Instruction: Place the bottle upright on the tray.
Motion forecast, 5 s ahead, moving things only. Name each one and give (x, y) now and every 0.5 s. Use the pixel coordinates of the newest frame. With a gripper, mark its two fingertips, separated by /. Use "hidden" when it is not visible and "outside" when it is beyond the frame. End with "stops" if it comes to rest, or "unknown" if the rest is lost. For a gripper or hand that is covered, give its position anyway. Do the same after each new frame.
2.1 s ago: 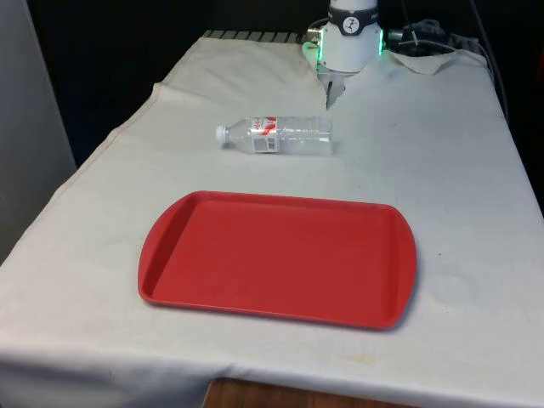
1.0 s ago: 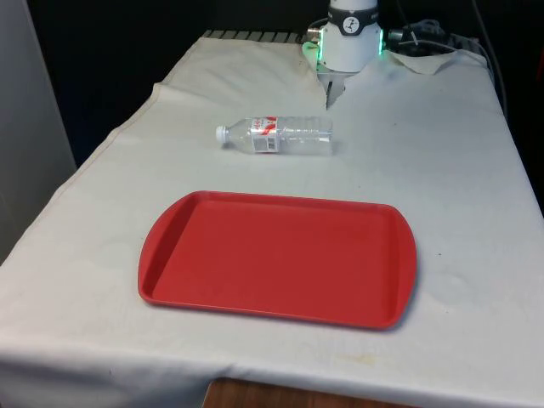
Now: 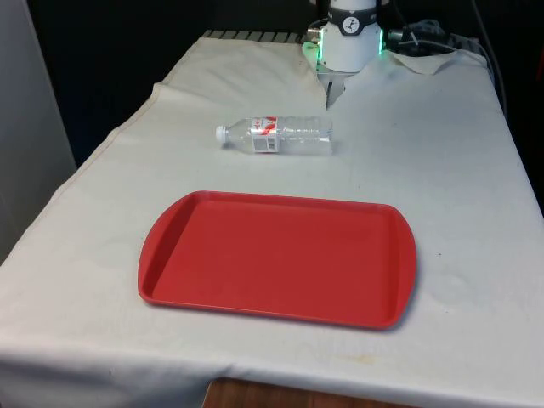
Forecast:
black robot gripper: (320, 19)/(376, 21) (318, 25)/(373, 28) (318, 27)/(371, 31) (314, 28)/(366, 36) (305, 32)/(355, 40) (296, 36)/(344, 44) (294, 42)/(340, 51) (292, 54)/(334, 66) (288, 62)/(326, 76) (283, 69)/(317, 86) (279, 76)/(308, 95)

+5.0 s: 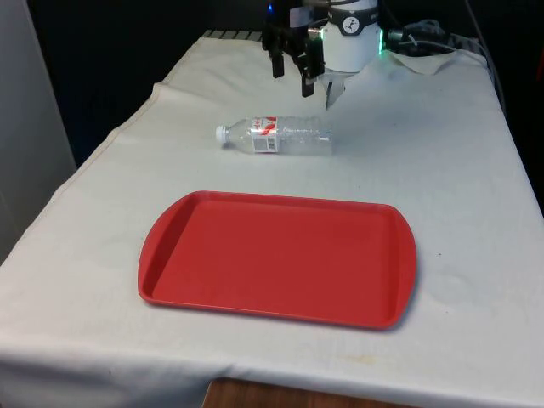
black robot gripper: (279, 76)/(308, 95) (275, 78)/(302, 97) (281, 82)/(304, 100) (284, 87)/(304, 105) (285, 92)/(303, 111) (285, 98)/(299, 117) (282, 106)/(291, 125) (278, 111)/(286, 130) (276, 110)/(282, 130) (275, 108)/(279, 129) (270, 107)/(273, 130)

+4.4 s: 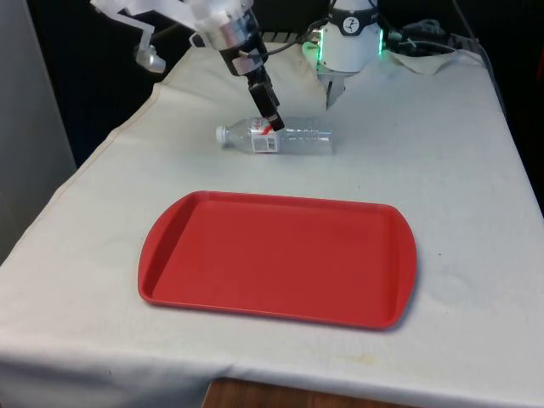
black robot gripper: (276, 108)/(280, 129) (271, 107)/(274, 130) (266, 107)/(268, 130) (262, 107)/(263, 132) (265, 112)/(263, 139) (270, 117)/(268, 144) (275, 120)/(270, 148) (276, 121)/(271, 150) (277, 121)/(272, 149) (278, 121)/(274, 149) (279, 123)/(278, 148)

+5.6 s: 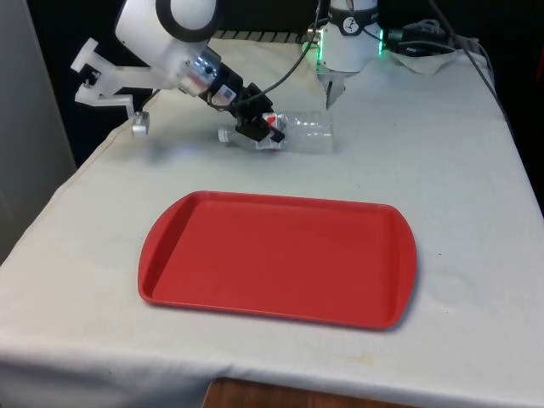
clear plastic water bottle: (279, 132) (277, 128) (276, 119) (272, 111) (268, 104) (263, 99) (256, 93) (249, 87) (242, 81) (234, 74) (226, 66)
black robot gripper: (280, 122)/(281, 139) (279, 119)/(280, 136) (277, 110)/(278, 128) (274, 103)/(275, 120) (269, 97)/(270, 114) (264, 92)/(265, 108) (257, 87)/(258, 103) (251, 81)/(251, 97) (244, 75)/(243, 90) (237, 67)/(236, 83) (229, 59)/(228, 75)

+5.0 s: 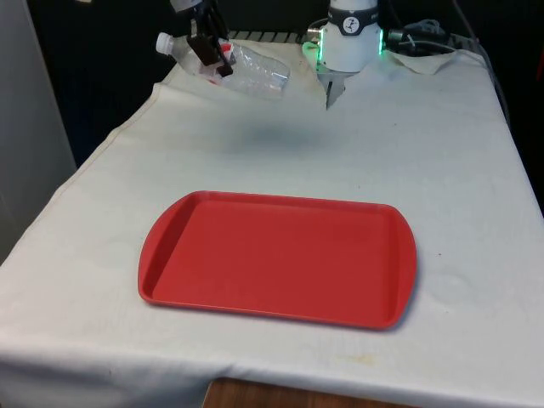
clear plastic water bottle: (226, 66) (217, 58) (207, 48) (197, 41) (193, 30) (194, 18) (199, 8) (207, 3) (219, 3) (230, 8) (240, 14)
black robot gripper: (229, 59)/(228, 75) (219, 52)/(218, 66) (210, 43)/(207, 59) (201, 36)/(198, 50) (198, 26)/(193, 39) (197, 14)/(190, 27) (201, 5)/(194, 16) (208, 0)/(201, 9) (220, 0)/(213, 8) (231, 2)/(225, 11) (241, 5)/(235, 16)

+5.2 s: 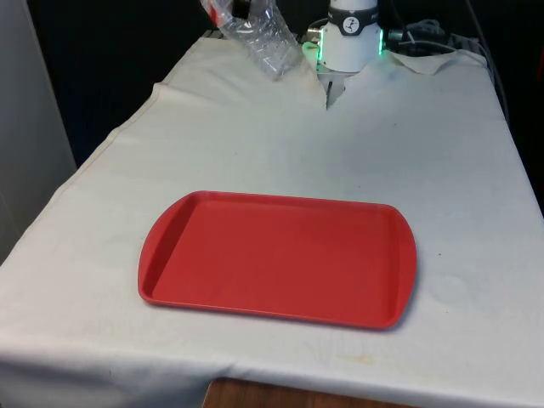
clear plastic water bottle: (244, 16) (236, 26) (231, 34) (230, 44) (232, 57) (231, 75) (233, 92) (238, 109) (248, 130) (257, 148) (264, 156)
black robot gripper: (245, 6)/(240, 18) (239, 16)/(234, 29) (235, 25)/(230, 39) (233, 36)/(229, 51) (234, 50)/(230, 66) (234, 69)/(229, 86) (234, 87)/(229, 104) (238, 105)/(232, 122) (247, 125)/(242, 143) (257, 142)/(252, 161) (263, 150)/(258, 169)

